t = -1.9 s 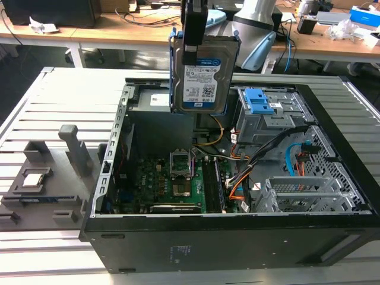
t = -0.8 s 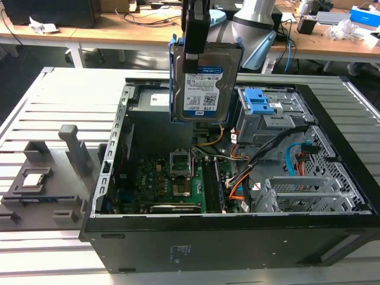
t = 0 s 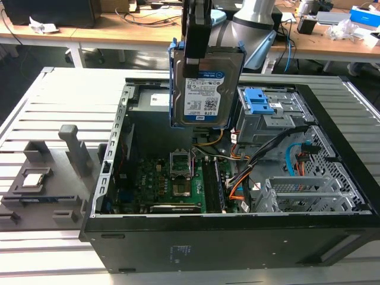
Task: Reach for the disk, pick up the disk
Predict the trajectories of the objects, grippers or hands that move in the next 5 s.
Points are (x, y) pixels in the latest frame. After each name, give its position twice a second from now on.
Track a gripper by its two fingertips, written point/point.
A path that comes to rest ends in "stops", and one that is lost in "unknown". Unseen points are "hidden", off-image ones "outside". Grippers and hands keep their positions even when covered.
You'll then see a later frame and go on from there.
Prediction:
hard drive in blue caddy: (204, 85) (205, 89) (206, 93) (206, 96) (207, 101) (208, 104) (209, 107) (209, 111) (210, 115) (210, 119) (211, 123)
black robot gripper: (191, 77)/(191, 70) (191, 80)/(191, 73) (191, 85)/(191, 78) (192, 89)/(192, 82) (192, 92)/(192, 85) (193, 96)/(193, 88) (193, 100)/(193, 92) (193, 104)/(193, 96) (194, 109)/(194, 101) (194, 114)/(194, 105) (195, 117)/(195, 109)

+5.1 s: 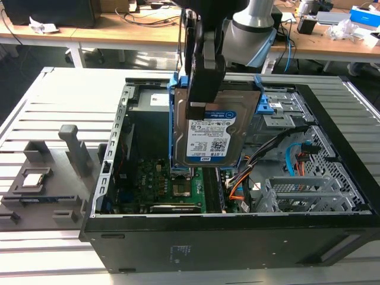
hard drive in blue caddy: (211, 123) (213, 132) (215, 140) (217, 148) (229, 150) (243, 150) (257, 150) (272, 150) (283, 150) (292, 150) (301, 151)
black robot gripper: (195, 118)/(195, 109) (196, 127)/(195, 118) (197, 137)/(197, 127) (199, 145)/(198, 135) (212, 148)/(210, 137) (227, 148)/(225, 137) (243, 148)/(240, 138) (259, 149)/(255, 138) (272, 149)/(268, 139) (281, 150)/(277, 139) (291, 150)/(286, 139)

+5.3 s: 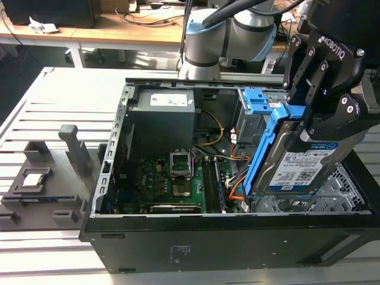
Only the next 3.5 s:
hard drive in blue caddy: (306, 151) (314, 151) (321, 151) (326, 150) (330, 148) (333, 147) (336, 145) (339, 144)
black robot gripper: (297, 150)/(292, 140) (306, 150)/(300, 140) (314, 151)/(308, 140) (320, 150)/(313, 139) (324, 148)/(317, 137) (327, 146)/(321, 136) (331, 144)/(324, 134) (334, 142)/(327, 132)

